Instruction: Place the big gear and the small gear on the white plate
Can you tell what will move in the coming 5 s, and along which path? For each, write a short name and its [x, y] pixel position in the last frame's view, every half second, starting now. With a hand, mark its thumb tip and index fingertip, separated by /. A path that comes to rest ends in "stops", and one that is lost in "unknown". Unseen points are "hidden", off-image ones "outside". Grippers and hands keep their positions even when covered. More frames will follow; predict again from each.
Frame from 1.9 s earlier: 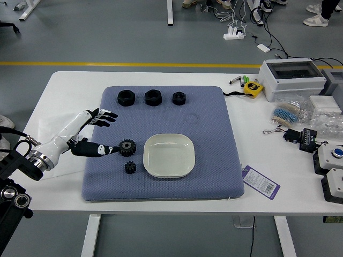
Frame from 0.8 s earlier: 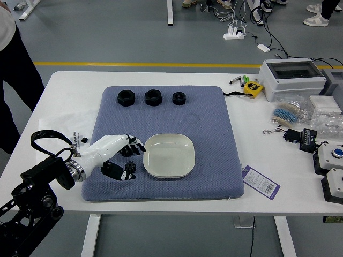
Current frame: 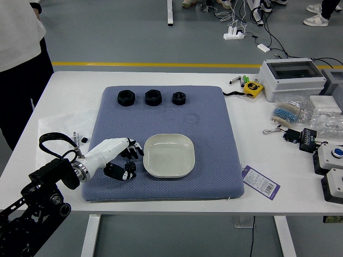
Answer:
white and black robot hand: [136, 175]/[143, 155] [132, 173]/[141, 157] [132, 174]/[139, 159] [131, 172]/[137, 157] [130, 171]/[136, 156] [133, 175]/[139, 158] [137, 179]/[142, 157] [136, 177]/[140, 156] [130, 175]/[137, 156] [129, 176]/[135, 160] [130, 178]/[136, 161]

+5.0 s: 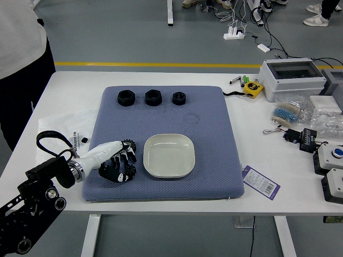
small black gear: [130, 170] [124, 167] [122, 165] [124, 168] [126, 168] [125, 168] stops
white and black robot hand: [130, 178]/[136, 161] [125, 175]/[129, 157] [121, 172]/[126, 154] [125, 175]/[129, 158] [130, 177]/[130, 160] [134, 176]/[130, 159] [135, 173]/[129, 158] [134, 174]/[129, 158] stops

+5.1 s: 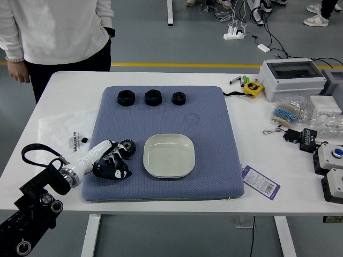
small black gear: [122, 168] [120, 153] [148, 150] [170, 146] [170, 167] [167, 170] stops
white and black robot hand: [132, 173]/[129, 157] [129, 158]/[130, 142] [159, 155]/[158, 139] [181, 151]/[180, 133] [182, 157]/[182, 138] [171, 150]/[167, 129] [149, 145]/[146, 124] [138, 155]/[137, 134] [137, 157]/[137, 136] [134, 157]/[136, 138] [131, 156]/[134, 138]

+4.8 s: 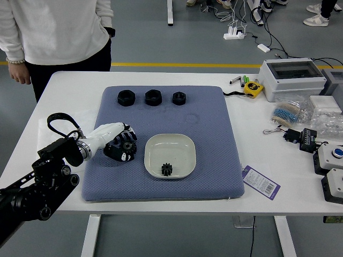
big black gear: [128, 148] [123, 144] [119, 138] [132, 127] [157, 137] [166, 146] [166, 153] stops
white and black robot hand: [132, 158]/[137, 140] [128, 153]/[131, 136] [124, 147]/[126, 130] [137, 137]/[139, 119] [162, 147]/[166, 129] [170, 157]/[175, 140] [177, 159]/[175, 141] [173, 142]/[167, 122] [149, 114]/[143, 101] [119, 98]/[117, 93] [90, 104]/[87, 100]

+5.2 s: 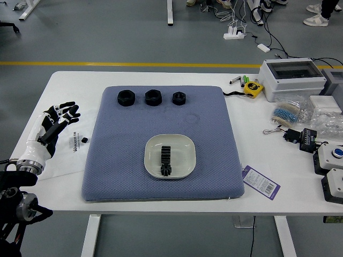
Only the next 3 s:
white and black robot hand: [78, 107]/[75, 103] [65, 111]/[61, 108] [67, 112]/[64, 108] [69, 114]/[66, 111] stops

